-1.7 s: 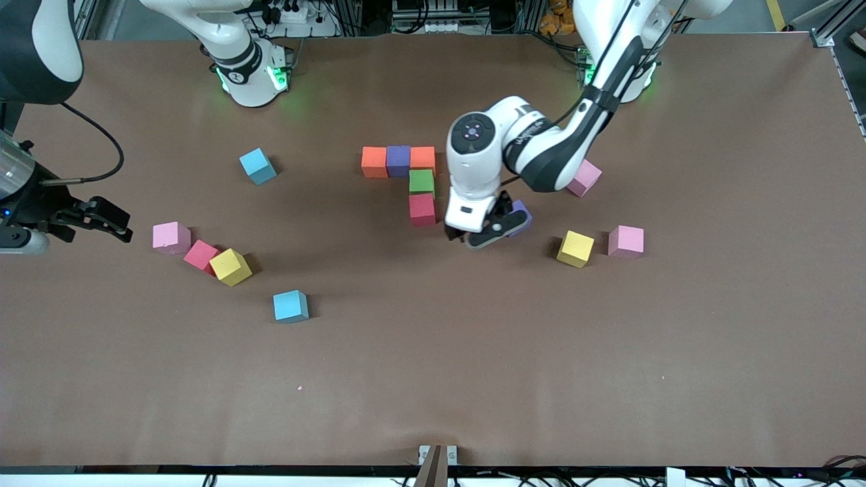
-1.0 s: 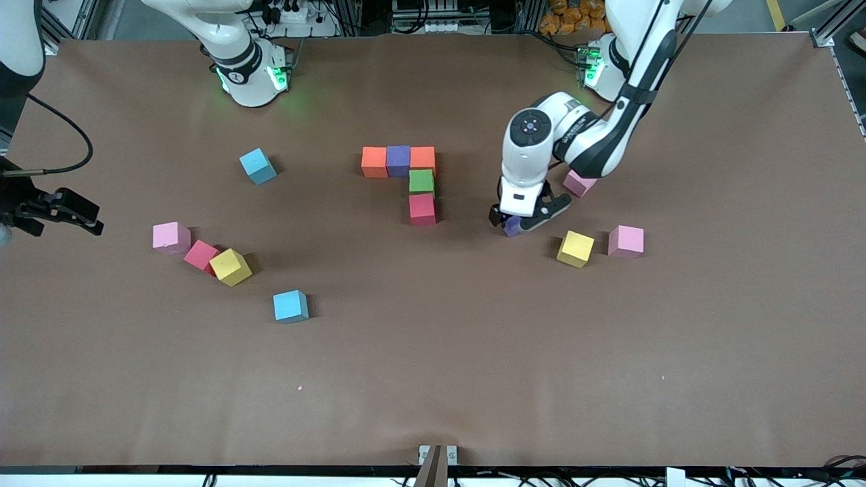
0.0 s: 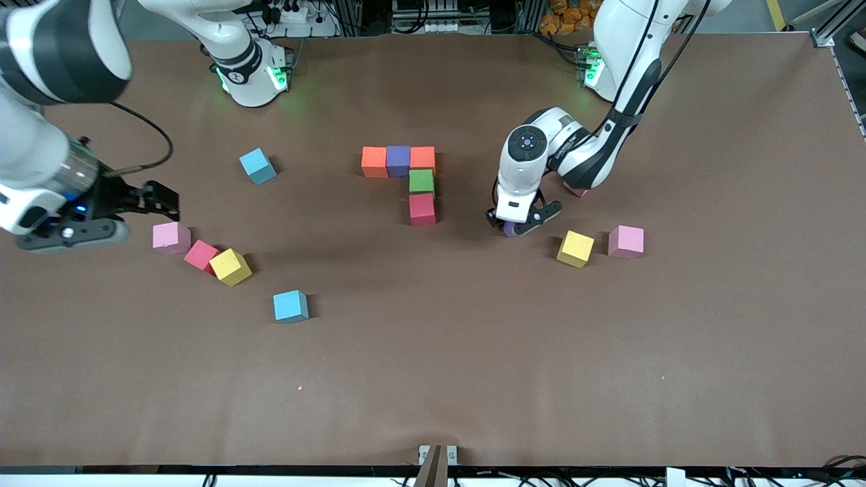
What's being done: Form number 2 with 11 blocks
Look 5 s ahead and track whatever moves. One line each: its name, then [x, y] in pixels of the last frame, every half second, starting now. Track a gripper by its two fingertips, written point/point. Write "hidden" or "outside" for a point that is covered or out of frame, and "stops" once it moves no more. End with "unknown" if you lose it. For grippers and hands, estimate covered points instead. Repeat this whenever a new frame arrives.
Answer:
purple block: [514, 221] [490, 222] [448, 215] [410, 210] [393, 209] stops
robot's left gripper: [499, 225]/[520, 211] [482, 237]/[497, 223] [430, 218]/[441, 199] [394, 215]/[399, 194] [382, 219]/[382, 199] [384, 218]/[383, 198] [387, 217]/[387, 198] [391, 219]/[391, 200] [393, 220]/[392, 201] [392, 222]/[392, 198] [389, 221]/[390, 189]
robot's right gripper: [126, 226]/[177, 218] [189, 253]/[232, 243] [234, 283]/[273, 272] [232, 295]/[269, 283] [206, 291]/[241, 276] [218, 279]/[250, 260] [209, 279]/[240, 259] [214, 279]/[245, 260] [216, 279]/[240, 264] [225, 275]/[243, 264] [226, 264]/[244, 252]

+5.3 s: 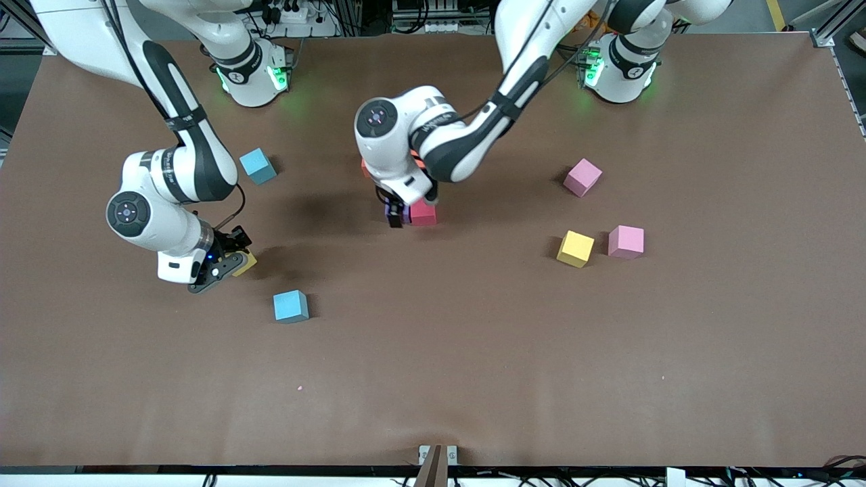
yellow block: [240, 261] [244, 260] [283, 244] [340, 222] [347, 216] [351, 215] [356, 213] [364, 209] [371, 206] stops
yellow block: [575, 249] [575, 249] [575, 249] [575, 249] [575, 249] [575, 249] [574, 249] [574, 249] [569, 252] [560, 258] [525, 263]
robot's left gripper: [401, 223]/[402, 189] [474, 254]/[473, 217] [534, 261]/[540, 224] [577, 269]/[587, 234] [576, 273]/[585, 239] [573, 265]/[582, 232] [570, 263]/[580, 231] [568, 264]/[578, 231] [570, 261]/[576, 238] [559, 270]/[565, 249] [519, 271]/[529, 252]
robot's right gripper: [228, 263]/[245, 251] [230, 261]/[248, 249] [257, 254]/[274, 239] [338, 225]/[348, 208] [341, 225]/[346, 206] [345, 221]/[349, 203] [352, 222]/[355, 204] [362, 217]/[364, 199] [366, 215]/[368, 197] stops

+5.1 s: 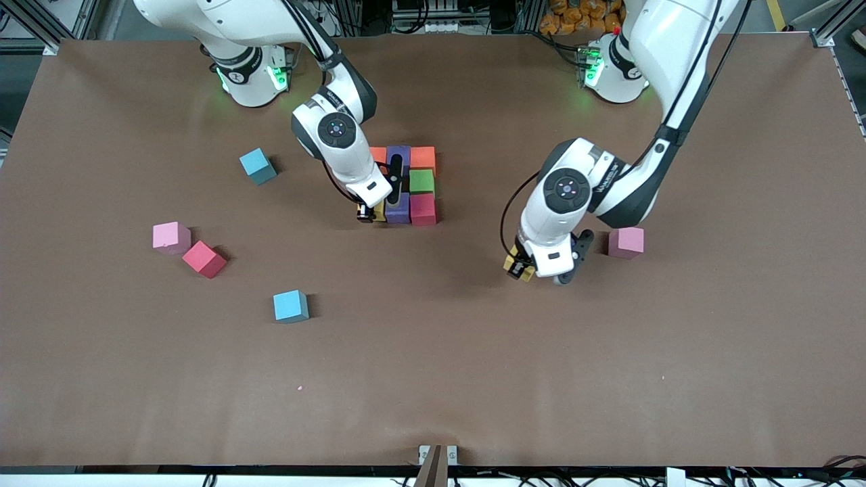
yellow block: [521, 264] [499, 267] [495, 270] [488, 276] [467, 279] [428, 273] [396, 258] [386, 248] [382, 243] stops
robot's left gripper: [516, 271]/[526, 253] [492, 274]/[504, 256] [489, 276]/[501, 259] [479, 280]/[495, 265] [462, 284]/[480, 271] [409, 272]/[429, 263] [382, 258]/[402, 252] [373, 245]/[394, 242] [368, 241]/[388, 238] stops
robot's right gripper: [372, 217]/[374, 199] [374, 216]/[376, 198] [373, 222]/[376, 192] [368, 215]/[371, 184] [312, 214]/[325, 180] [227, 243]/[253, 212] [184, 254]/[214, 229] [194, 268]/[218, 241] [188, 272]/[211, 244] [191, 271]/[213, 245] [196, 269]/[211, 252]

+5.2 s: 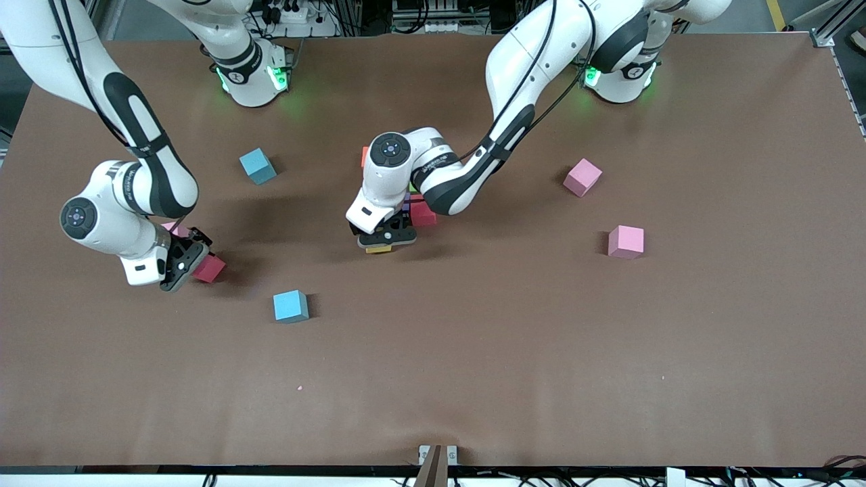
red block: [207, 266] [219, 262] [236, 260] [249, 260] [250, 260] [250, 260] [254, 262] [300, 257] [356, 248] [376, 251] [375, 255]
robot's left gripper: [365, 238]/[386, 235] [365, 238]/[385, 236] [364, 235]/[384, 233] [362, 232]/[382, 231] [361, 230]/[382, 229] [354, 230]/[388, 228] [349, 233]/[385, 231] [392, 254]/[427, 241] [488, 287]/[518, 263] [570, 267]/[600, 244] [616, 250]/[651, 236]
robot's right gripper: [196, 272]/[210, 254] [199, 266]/[214, 247] [225, 263]/[242, 247] [237, 263]/[255, 247] [236, 262]/[254, 246] [236, 262]/[254, 247] [240, 265]/[259, 248] [286, 256]/[306, 241] [347, 246]/[368, 234] [363, 255]/[385, 247] [361, 262]/[383, 256]

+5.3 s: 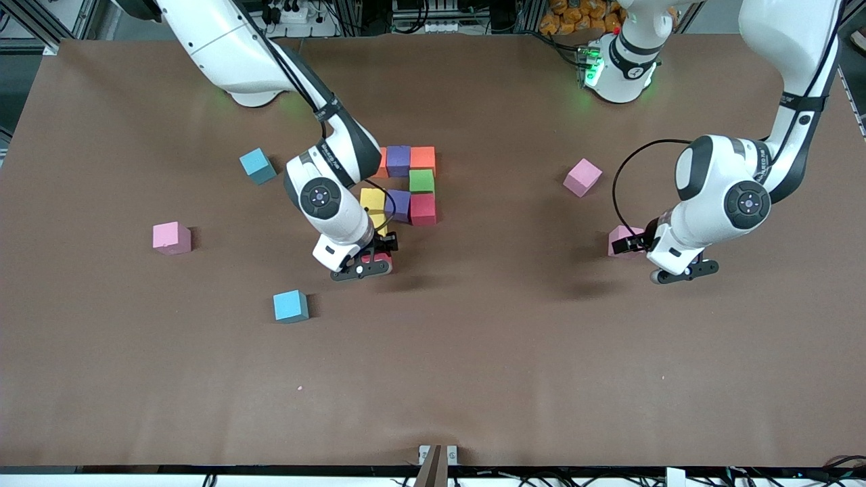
pink block: [626, 242] [626, 242] [626, 242] [625, 242] [625, 244] [609, 252] [575, 258] [534, 258] [486, 253] [445, 256] [420, 260]
light blue block: [291, 306] [291, 306] [291, 306] [291, 306] [291, 306] [291, 306] [291, 306] [291, 306] [291, 307] [283, 301] [268, 279]
robot's left gripper: [618, 251]/[653, 243] [605, 251]/[640, 246] [610, 249]/[645, 246] [609, 245]/[643, 243] [614, 247]/[636, 245] [603, 258]/[624, 250] [568, 267]/[585, 253] [528, 270]/[541, 251] [484, 266]/[490, 245] [441, 268]/[442, 245] [426, 277]/[422, 255]
robot's right gripper: [366, 257]/[388, 253] [365, 253]/[387, 250] [364, 253]/[386, 250] [362, 253]/[387, 250] [348, 258]/[383, 254] [325, 264]/[363, 259] [271, 298]/[307, 283] [265, 317]/[299, 301] [273, 323]/[306, 309] [278, 323]/[299, 310] [260, 291]/[279, 276]

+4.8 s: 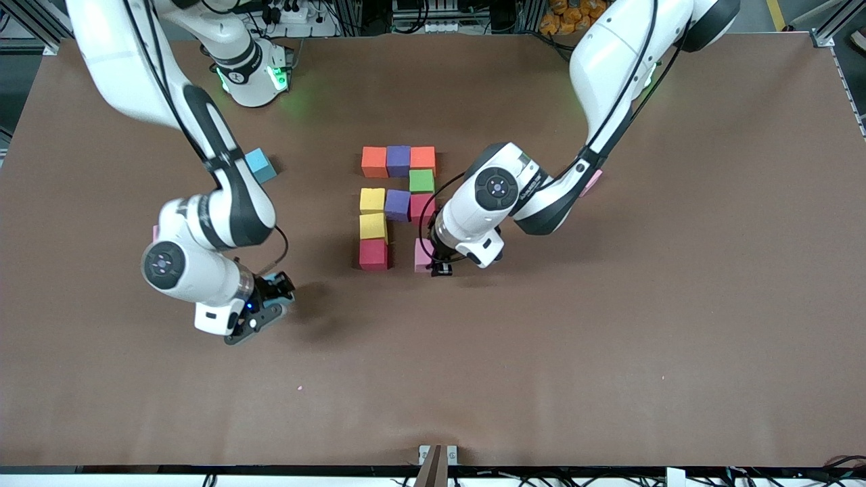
pink block: [428, 256] [411, 265] [400, 262] [397, 258] stops
light blue block: [275, 294] [260, 264] hidden hidden hidden hidden [309, 250] stops
robot's left gripper: [430, 268]/[427, 246] [414, 276]/[409, 255] [401, 272]/[398, 252] [398, 269]/[395, 249] [399, 266]/[396, 246] [399, 264]/[397, 244] [403, 267]/[399, 235] [411, 269]/[406, 234] [455, 296]/[446, 259] [511, 326]/[506, 285] [571, 345]/[575, 303]
robot's right gripper: [270, 308]/[289, 295] [255, 283]/[275, 266] [257, 290]/[277, 272] [255, 292]/[274, 273] [259, 291]/[280, 270] [263, 290]/[284, 270] [264, 290]/[285, 269] [262, 292]/[286, 267] [259, 295]/[288, 266] [263, 293]/[291, 265] [281, 278]/[306, 251]

